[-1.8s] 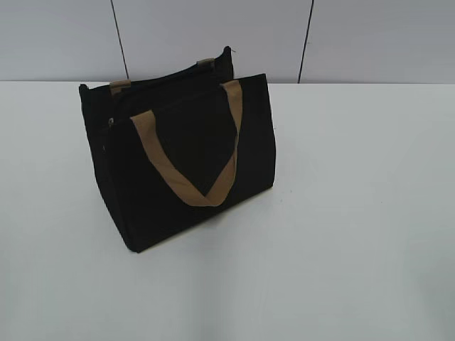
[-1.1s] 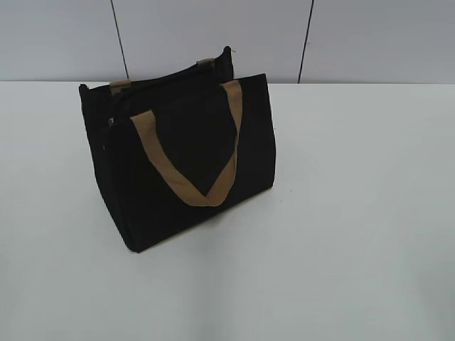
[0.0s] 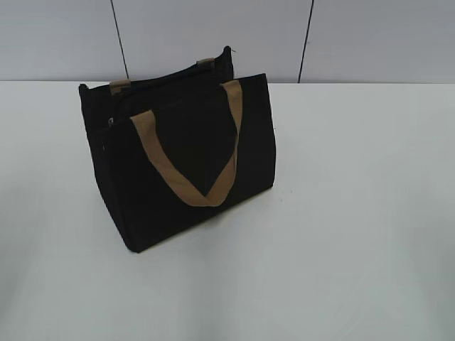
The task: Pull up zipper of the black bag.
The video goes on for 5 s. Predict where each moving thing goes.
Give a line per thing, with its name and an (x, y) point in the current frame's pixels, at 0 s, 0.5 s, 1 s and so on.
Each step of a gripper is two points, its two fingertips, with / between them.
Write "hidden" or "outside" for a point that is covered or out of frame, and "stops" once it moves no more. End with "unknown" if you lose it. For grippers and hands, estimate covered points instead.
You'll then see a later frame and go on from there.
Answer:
robot's left gripper: outside (1, 122)/(21, 133) (62, 166)/(74, 184) (91, 164)/(101, 180) (114, 153)/(124, 169) (119, 159)/(120, 160) (86, 123)/(87, 124) (60, 89)/(61, 91) stops
robot's right gripper: outside outside outside outside (347, 3)/outside (345, 3)/outside (242, 10)/outside (111, 27)/(145, 19) (85, 83)/(114, 82) (86, 97)/(113, 97) (89, 101)/(113, 100)

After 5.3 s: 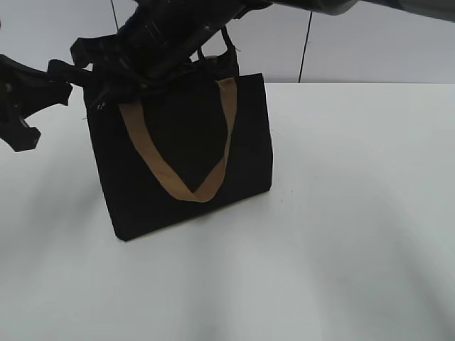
robot's left gripper: (64, 88)/(66, 90) (52, 86)/(54, 88) (36, 89)/(38, 90) (33, 96)/(35, 98) (45, 93)/(50, 98) (33, 82)/(69, 96) outside outside outside outside outside
robot's right gripper: (90, 98)/(112, 98) (112, 98)/(112, 98) (142, 79)/(142, 79) (231, 63)/(231, 63) (253, 47)/(263, 44) (266, 54)/(291, 46) (342, 3)/outside outside outside outside outside

